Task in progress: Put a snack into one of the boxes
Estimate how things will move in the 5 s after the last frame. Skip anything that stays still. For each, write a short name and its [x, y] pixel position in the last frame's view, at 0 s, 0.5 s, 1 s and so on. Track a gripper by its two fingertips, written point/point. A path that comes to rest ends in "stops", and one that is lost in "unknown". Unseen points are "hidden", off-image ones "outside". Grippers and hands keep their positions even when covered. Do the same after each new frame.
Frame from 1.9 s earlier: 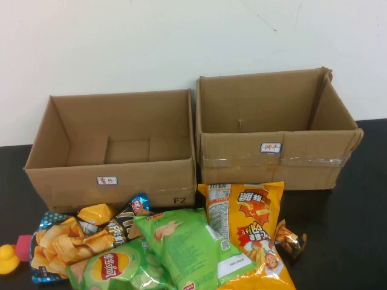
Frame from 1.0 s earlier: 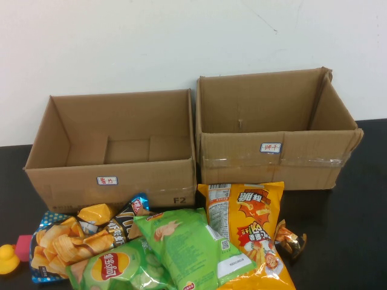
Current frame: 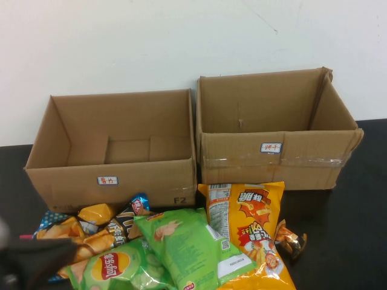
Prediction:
light green chip bag: [192, 249] [192, 249] [193, 249] [195, 247] [197, 245] [209, 180] [38, 56] [106, 148] [112, 153] [115, 155] [115, 155]
robot's left gripper: [77, 247]/[77, 247] outside [180, 270]/outside [207, 262]/outside [206, 271]/[206, 276] [199, 185]/[200, 186] [31, 54]/[33, 54] [40, 119]/[69, 111] [18, 96]/[20, 96] [86, 247]/[89, 253] outside

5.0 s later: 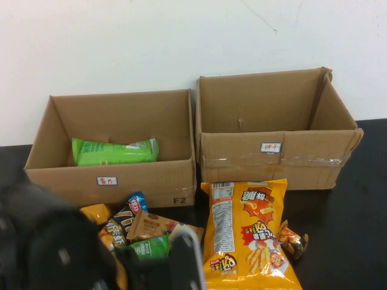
red snack bag: hidden hidden hidden hidden hidden hidden [197, 288] [162, 214] [65, 118] [83, 126] [94, 133]
large yellow snack bag: [246, 237] [246, 237] [246, 237] [246, 237] [246, 237] [246, 237] [249, 233] [256, 239] stops
green Lay's cucumber chip bag: [120, 274] [120, 274] [120, 274] [120, 274] [120, 274] [119, 272] [115, 266] hidden [128, 279] stops
small orange and black snack packet: [292, 240] [292, 240] [292, 240] [292, 240] [292, 240] [292, 240] [293, 240] [311, 248] [316, 248] stops
brown cracker packet: [165, 233] [165, 233] [165, 233] [165, 233] [165, 233] [165, 233] [166, 234] hidden [174, 240] stops
robot's left gripper: outside outside outside outside outside outside outside [146, 211]/[166, 232] [47, 100]/[73, 109] [102, 96]/[115, 112] [83, 76]/[113, 104]

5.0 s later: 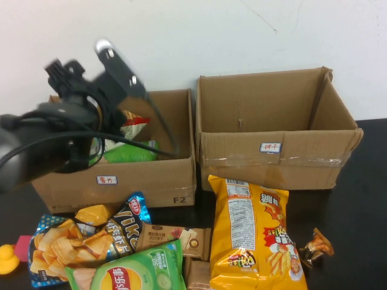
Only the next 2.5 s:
robot's left gripper: [83, 76]/[113, 104] [96, 107]/[96, 107] [52, 209]/[52, 209] [45, 274]/[45, 274] outside outside

